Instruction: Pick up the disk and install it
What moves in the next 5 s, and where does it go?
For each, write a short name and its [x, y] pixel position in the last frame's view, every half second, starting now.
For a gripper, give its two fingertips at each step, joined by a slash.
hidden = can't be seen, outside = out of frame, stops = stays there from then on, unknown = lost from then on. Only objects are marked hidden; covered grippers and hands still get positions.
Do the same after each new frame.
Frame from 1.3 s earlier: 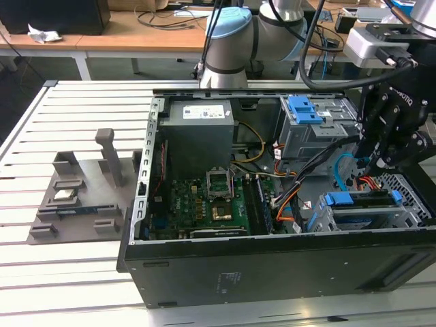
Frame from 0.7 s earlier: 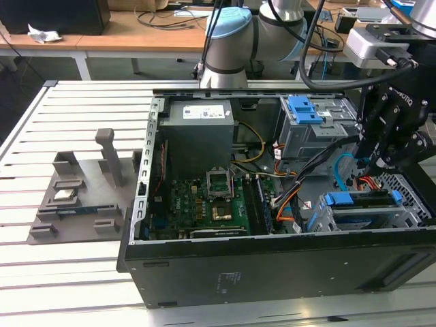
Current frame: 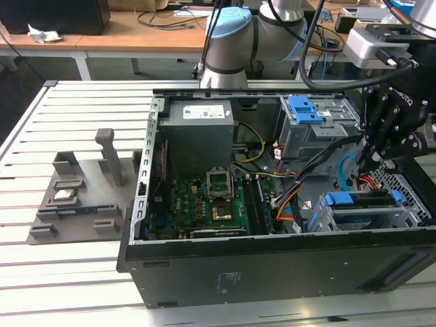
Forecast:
gripper: [369, 164]/[371, 167] [371, 167]/[373, 170] [377, 178]/[379, 181] [374, 184]/[376, 187] [374, 187]/[376, 190] [375, 190]/[378, 193] [376, 194]/[378, 197] [377, 195]/[379, 198] [377, 194]/[380, 198] [375, 191]/[378, 194] [373, 188]/[376, 191]

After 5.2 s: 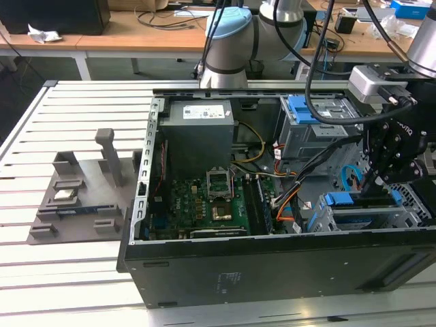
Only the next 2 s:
gripper: [373, 187]/[375, 190] [372, 187]/[374, 191] [371, 187]/[375, 191] [372, 180]/[376, 187] [378, 168]/[379, 170]

